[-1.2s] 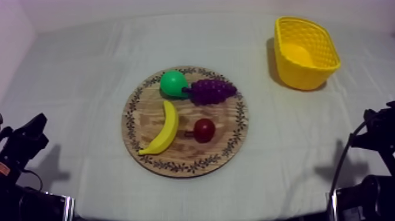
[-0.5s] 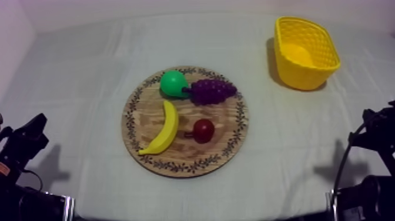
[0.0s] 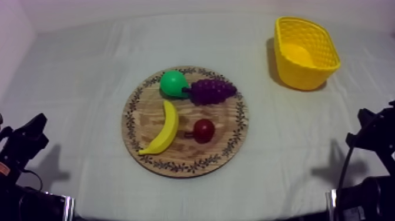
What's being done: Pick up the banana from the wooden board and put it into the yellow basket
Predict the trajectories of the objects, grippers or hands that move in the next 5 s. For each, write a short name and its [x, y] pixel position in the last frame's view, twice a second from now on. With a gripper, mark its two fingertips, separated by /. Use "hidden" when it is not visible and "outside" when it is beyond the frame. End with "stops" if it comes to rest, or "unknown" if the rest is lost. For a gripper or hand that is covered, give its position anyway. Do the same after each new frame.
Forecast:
yellow banana: [165, 131] [165, 131] [165, 131] [165, 131] [165, 131] [165, 131] [165, 131] [165, 131] [165, 131] [167, 132] [174, 137]
robot's right gripper: [361, 112]/[362, 112] [369, 80]/[369, 80] [354, 17]/[354, 17] [288, 10]/[289, 10] [217, 60]/[217, 60] [193, 78]/[195, 78] [161, 97]/[207, 90] [149, 112]/[193, 102] [152, 120]/[192, 110] [163, 125]/[186, 118] [168, 123]/[182, 118]

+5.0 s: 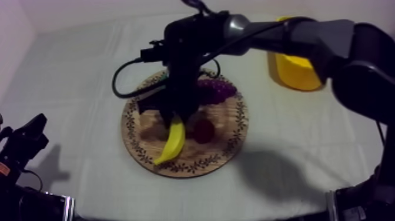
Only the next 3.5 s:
yellow banana: [174, 137] [220, 64] [288, 31] [303, 54] stops
robot's right gripper: [168, 123]/[182, 118] [216, 41]/[231, 41] [292, 18]/[304, 21] [302, 37]/[323, 42] [332, 33]/[354, 39] [361, 44]/[371, 45] [361, 103]/[362, 103] [363, 113]/[363, 113]

